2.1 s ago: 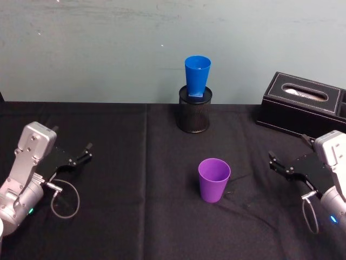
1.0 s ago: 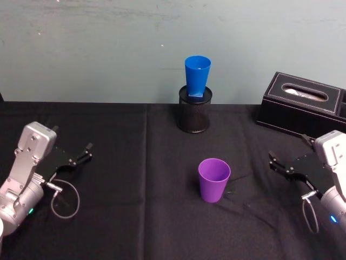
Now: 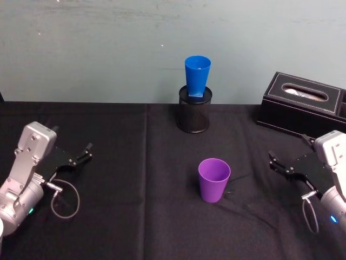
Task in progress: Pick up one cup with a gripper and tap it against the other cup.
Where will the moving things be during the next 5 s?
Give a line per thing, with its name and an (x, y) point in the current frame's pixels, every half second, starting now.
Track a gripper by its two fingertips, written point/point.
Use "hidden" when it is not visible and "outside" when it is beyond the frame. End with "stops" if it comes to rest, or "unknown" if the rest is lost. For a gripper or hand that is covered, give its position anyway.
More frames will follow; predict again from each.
purple plastic cup: (214, 180) (214, 180) (214, 180) (214, 180) (213, 180) (213, 179) (213, 179) (213, 179) (212, 179) (209, 161) (206, 144)
robot's right gripper: (271, 155)/(302, 139) (273, 154)/(304, 138) (269, 194)/(290, 168) (241, 212)/(258, 187) (218, 202)/(237, 179) (204, 193)/(224, 172) (199, 184)/(220, 164) (198, 184)/(219, 164) (200, 181)/(216, 166) (202, 176)/(218, 161) (195, 150)/(211, 134)

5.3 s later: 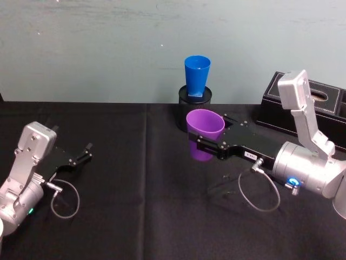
purple plastic cup: (204, 134) (205, 127) (205, 127) (205, 127) (205, 127) (205, 127) (205, 127) (205, 127) (205, 127) (206, 126) (207, 125)
robot's right gripper: (191, 136)/(207, 120) (192, 130)/(209, 113) (192, 130)/(209, 113) (191, 130)/(208, 113) (191, 130)/(208, 113) (191, 130)/(208, 113) (191, 130)/(208, 113) (191, 130)/(208, 113) (191, 130)/(208, 113) (191, 130)/(208, 113) (193, 126)/(209, 110)

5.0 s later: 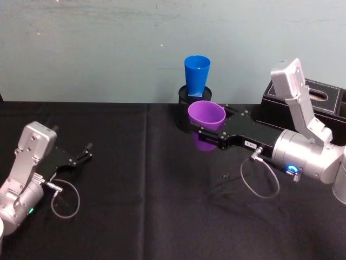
purple plastic cup: (207, 125) (201, 105) (200, 90) (199, 78) (200, 74) (200, 70) (201, 68) (202, 67) (202, 66) (201, 64) (201, 62)
robot's right gripper: (193, 126)/(209, 110) (188, 104)/(206, 91) (186, 88)/(205, 78) (186, 75)/(205, 67) (188, 67)/(208, 60) (187, 66)/(207, 59) (188, 65)/(208, 58) (189, 63)/(209, 57) (189, 63)/(209, 56) (189, 62)/(208, 55) (188, 58)/(208, 52)

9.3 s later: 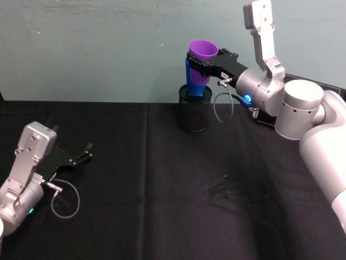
purple plastic cup: (202, 61) (201, 65) (203, 76) (205, 96) (208, 122) (209, 140) (208, 151) (208, 160) (207, 167) (207, 172) (206, 176)
robot's right gripper: (189, 57)/(209, 51) (187, 60)/(207, 53) (191, 75)/(209, 66) (191, 98)/(207, 85) (197, 127)/(211, 111) (198, 144)/(210, 128) (197, 156)/(210, 138) (196, 165)/(208, 146) (197, 172)/(208, 154) (197, 176)/(208, 158) (195, 182)/(205, 164)

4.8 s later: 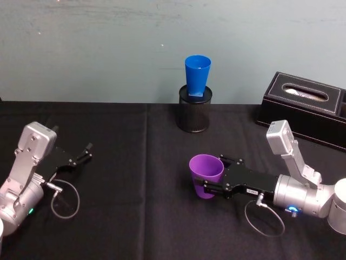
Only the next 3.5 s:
robot's right gripper: (196, 181)/(206, 162) (194, 184)/(204, 165) (193, 187)/(207, 162) (195, 166)/(211, 142) (222, 132)/(249, 118) (230, 125)/(258, 113) stops

